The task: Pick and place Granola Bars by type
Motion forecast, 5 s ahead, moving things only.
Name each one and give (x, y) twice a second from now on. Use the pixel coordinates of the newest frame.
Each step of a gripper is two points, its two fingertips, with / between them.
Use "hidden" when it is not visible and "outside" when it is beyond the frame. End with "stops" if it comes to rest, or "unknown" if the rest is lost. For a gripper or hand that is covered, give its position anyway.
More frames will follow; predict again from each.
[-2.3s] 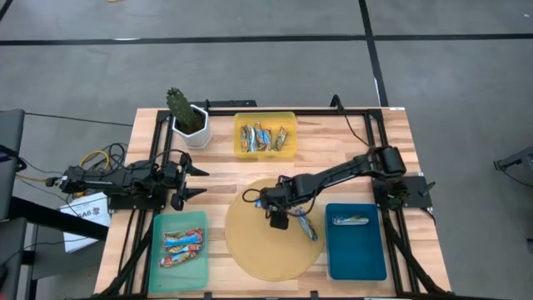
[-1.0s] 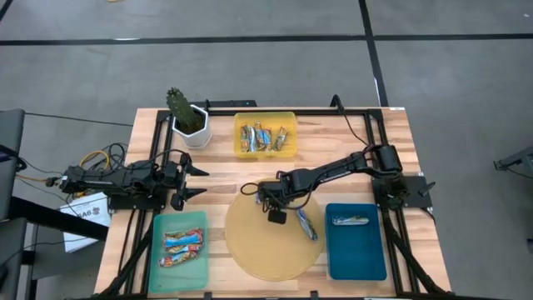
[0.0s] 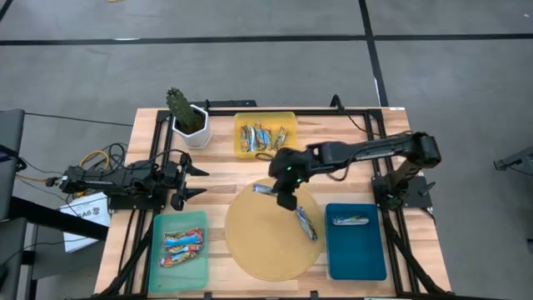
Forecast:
blue and silver granola bar: (270, 191) (278, 175) (303, 201) (341, 228) (360, 230) (362, 223) (360, 226) (358, 230) (355, 233) stops
robot's right gripper: (273, 192)/(273, 192) (280, 177)/(280, 176) (301, 202)/(301, 201) (350, 232)/(350, 232) (369, 227)/(369, 227) (365, 221)/(365, 221) (357, 232)/(357, 231) (355, 231)/(355, 230) (354, 233)/(354, 230) (357, 241)/(356, 233) (349, 234)/(349, 228)

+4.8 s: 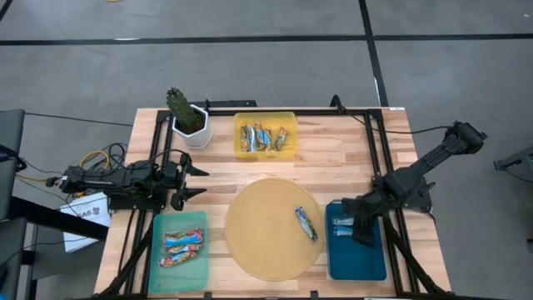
robot's right gripper: (353, 239)/(353, 231) (339, 217)/(339, 213) (314, 208)/(317, 204) (304, 203)/(308, 198) (300, 207)/(305, 201) (302, 220)/(306, 214) (302, 225)/(307, 218) (303, 226)/(310, 216) (303, 224)/(308, 218) (304, 221)/(305, 220) (294, 219)/(294, 219)

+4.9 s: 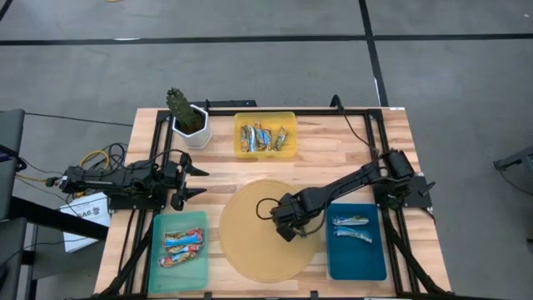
blue and silver granola bar: (297, 222) hidden (288, 183) (297, 223) (316, 239) (338, 246) (351, 250) (353, 248) stops
robot's right gripper: (297, 222)/(297, 221) (287, 195)/(287, 195) (283, 183)/(283, 183) (290, 220)/(290, 220) (344, 274)/(343, 274) (360, 274)/(359, 273) (357, 250)/(357, 249) (362, 241)/(361, 241) (357, 246)/(357, 245) (353, 246)/(353, 246) (353, 246)/(352, 245)

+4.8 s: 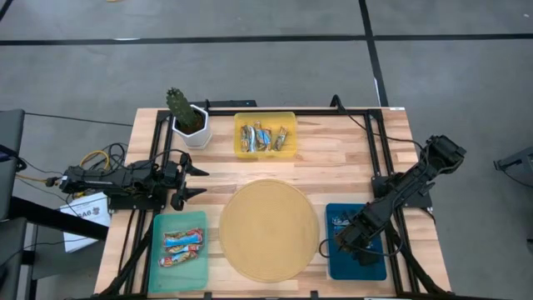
robot's right gripper: (353, 246)/(353, 245) (354, 248)/(352, 244) (345, 244)/(343, 240) (346, 221)/(343, 217) (355, 204)/(352, 200) (359, 191)/(357, 186) (359, 188)/(356, 183) (346, 183)/(344, 178) (333, 182)/(333, 177) stops

